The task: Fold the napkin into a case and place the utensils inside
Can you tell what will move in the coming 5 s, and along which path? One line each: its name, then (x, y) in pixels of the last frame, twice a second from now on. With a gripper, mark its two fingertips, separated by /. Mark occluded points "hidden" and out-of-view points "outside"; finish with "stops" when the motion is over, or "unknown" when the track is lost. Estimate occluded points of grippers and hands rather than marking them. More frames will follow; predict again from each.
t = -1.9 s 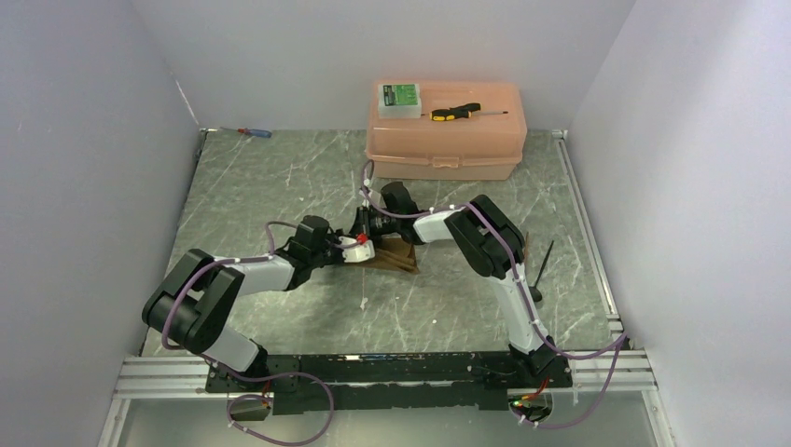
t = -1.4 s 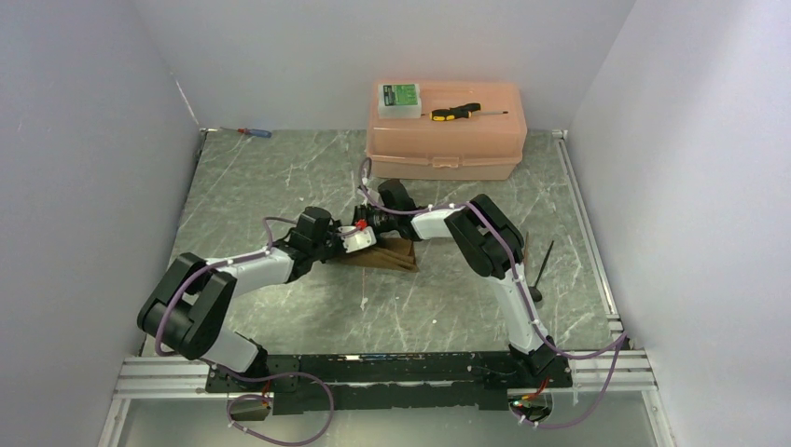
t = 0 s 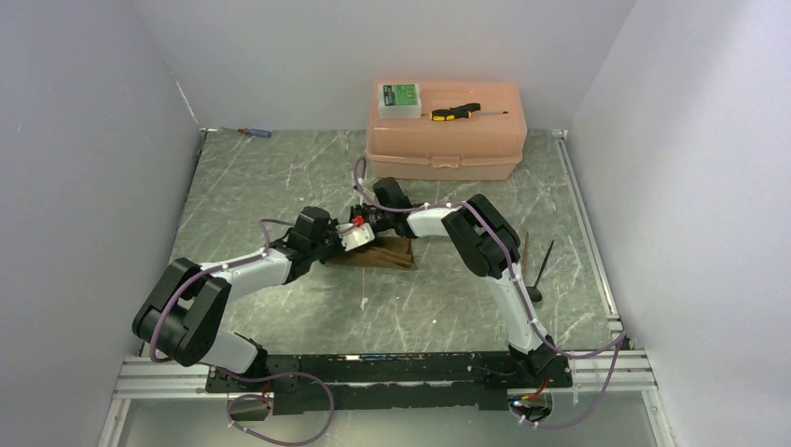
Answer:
robot's left gripper: (338, 239)/(338, 239) (337, 242)/(337, 243) (337, 247)/(337, 247) (338, 247)/(338, 247) (338, 247)/(338, 247) (338, 246)/(338, 246) (338, 246)/(338, 246) (337, 244)/(337, 249) (342, 241)/(343, 250) (366, 237)/(366, 254) (371, 252)/(369, 269)
robot's right gripper: (337, 249)/(337, 249) (333, 249)/(333, 249) (340, 238)/(345, 242) (377, 220)/(384, 224) (401, 265)/(411, 246) (397, 276)/(401, 262) (391, 250)/(392, 250) (394, 256)/(394, 256) stops

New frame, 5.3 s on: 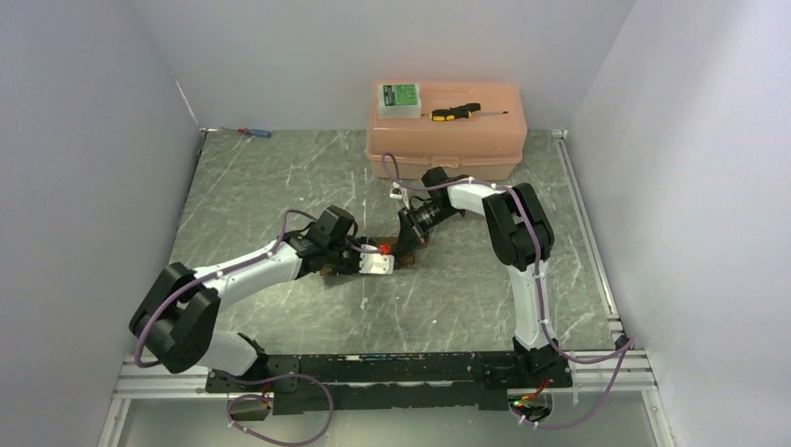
robot's left gripper: (362, 254)/(361, 265) (358, 259)/(357, 268) (353, 253)/(353, 253) (353, 248)/(353, 248) (353, 223)/(354, 230) (344, 261)/(344, 274) (343, 262)/(343, 262) (344, 255)/(344, 255) (344, 251)/(345, 262) (341, 258)/(341, 261) (342, 254)/(342, 254)

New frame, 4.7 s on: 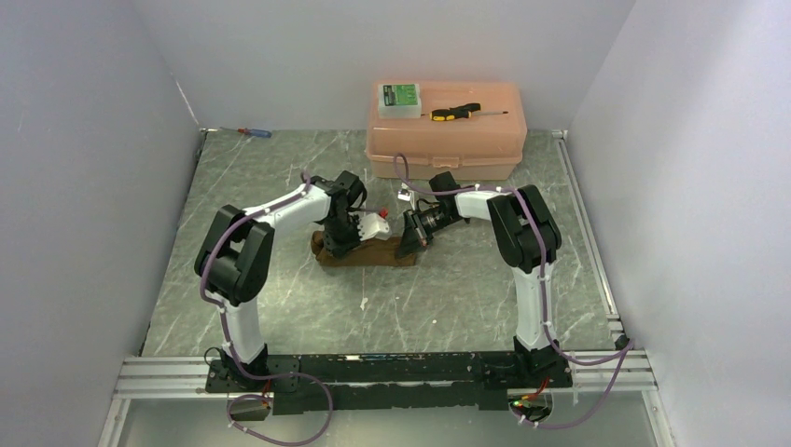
robot's left gripper: (340, 258)/(340, 259) (342, 251)/(342, 251) (341, 247)/(341, 247) (341, 246)/(341, 246) (342, 246)/(342, 246) (342, 246)/(342, 246) (340, 235)/(343, 241) (328, 229)/(334, 244) (326, 223)/(330, 236) (324, 219)/(330, 232) (324, 217)/(331, 230)
robot's right gripper: (397, 255)/(397, 255) (398, 257)/(398, 257) (398, 257)/(398, 256) (401, 247)/(409, 243) (380, 247)/(380, 247) (363, 244)/(363, 244) (366, 244)/(367, 244) (366, 243)/(367, 243) (366, 246)/(366, 245) (361, 251)/(362, 251) (356, 255)/(358, 254)

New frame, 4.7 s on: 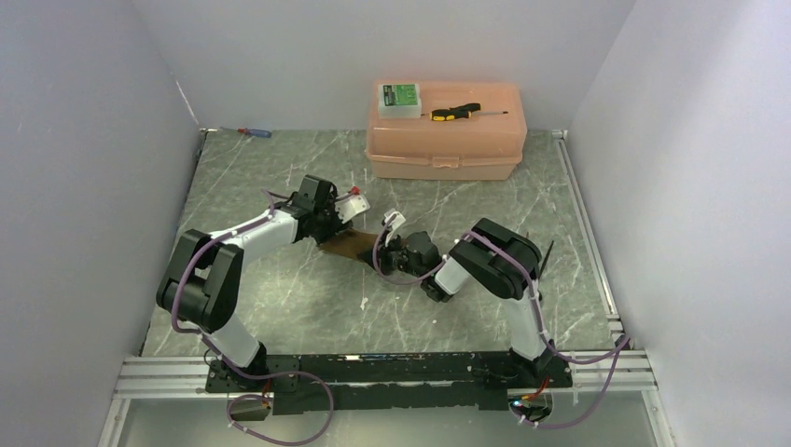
robot's left gripper: (323, 218)/(330, 233) (326, 224)/(329, 229) (328, 229)/(328, 229) (328, 231)/(328, 231) (324, 237)/(324, 237) (320, 227)/(330, 235) (324, 227)/(330, 233) (327, 229)/(327, 229) (326, 235)/(326, 235) (326, 232)/(326, 232) (322, 227)/(322, 227)
robot's right gripper: (358, 256)/(358, 255) (360, 245)/(362, 243) (355, 249)/(355, 249) (332, 244)/(332, 244) (330, 240)/(330, 240) (332, 244)/(332, 243) (332, 243)/(333, 243) (332, 241)/(332, 241) (333, 237)/(334, 237) (332, 235)/(332, 235) (330, 231)/(330, 231)

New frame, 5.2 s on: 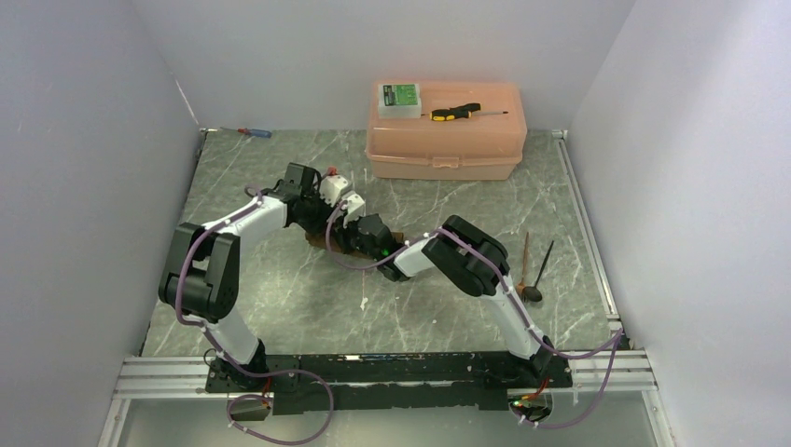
brown cloth napkin: (356, 243) (363, 245) (370, 248) (374, 250) (374, 251) (373, 249) (370, 245) stops
robot's left gripper: (325, 228)/(325, 228) (327, 235)/(327, 235) (328, 237)/(328, 237) (329, 239)/(329, 239) (330, 241)/(330, 241) (330, 241)/(330, 241) (329, 246)/(329, 246) (328, 244)/(328, 244) (328, 243)/(328, 243) (330, 249)/(330, 250) (330, 249)/(330, 249)
robot's right gripper: (331, 231)/(331, 231) (340, 230)/(340, 230) (355, 222)/(355, 222) (365, 219)/(365, 218) (347, 252)/(347, 252) (344, 243)/(344, 243) (342, 243)/(342, 243) (341, 244)/(341, 244) (340, 244)/(340, 244) (347, 245)/(347, 245) (341, 233)/(341, 233)

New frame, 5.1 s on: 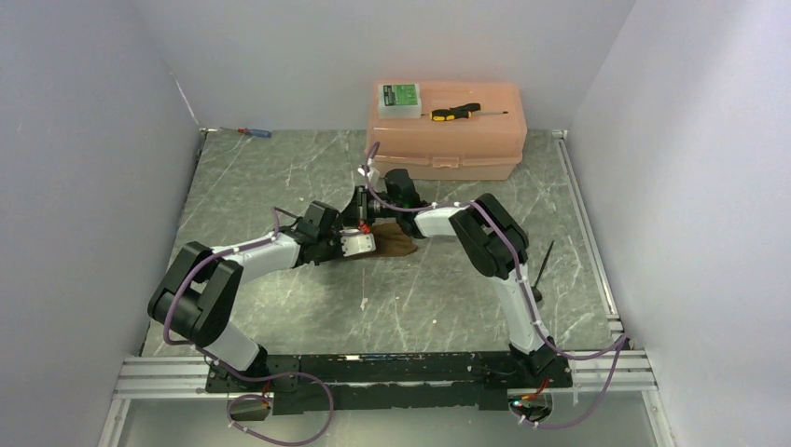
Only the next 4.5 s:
robot's left gripper: (330, 249)/(330, 249) (330, 247)/(331, 250) (324, 232)/(330, 263) (296, 174)/(306, 204) (325, 232)/(316, 265) (336, 232)/(325, 262) (334, 239)/(321, 267) (329, 242)/(327, 247) (331, 244)/(331, 244) (326, 255)/(326, 256)
robot's right gripper: (333, 225)/(333, 225) (334, 238)/(334, 238) (334, 239)/(334, 239) (334, 239)/(334, 239) (333, 238)/(334, 238) (333, 238)/(334, 238) (335, 238)/(335, 238) (335, 238)/(336, 238) (362, 226)/(365, 225) (392, 248)/(400, 231)

